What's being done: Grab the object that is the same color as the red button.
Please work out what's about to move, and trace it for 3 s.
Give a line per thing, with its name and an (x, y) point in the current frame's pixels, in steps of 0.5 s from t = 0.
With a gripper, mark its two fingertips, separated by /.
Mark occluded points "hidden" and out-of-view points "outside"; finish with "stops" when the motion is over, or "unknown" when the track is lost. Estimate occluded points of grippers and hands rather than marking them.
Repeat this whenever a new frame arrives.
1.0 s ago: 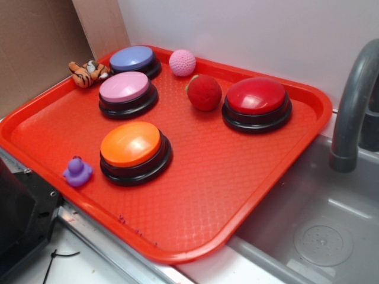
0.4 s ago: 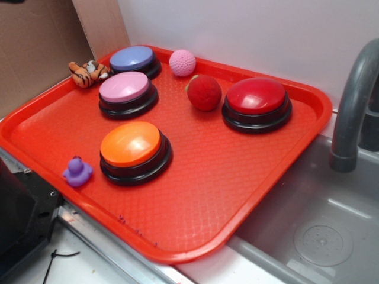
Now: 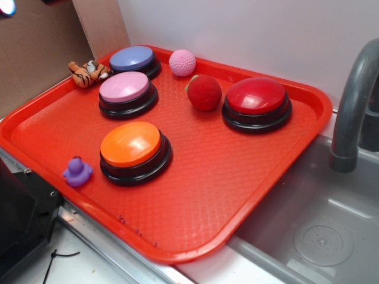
red plush strawberry: (204, 92) (204, 92) (205, 92) (206, 92) (207, 92) (197, 93) (156, 62)
robot's right gripper: (18, 17)/(69, 1) (97, 48)/(142, 20) (159, 84)/(197, 57) (189, 99)/(226, 73) (193, 100)/(226, 78) (193, 101)/(215, 87) (157, 60)/(181, 50)

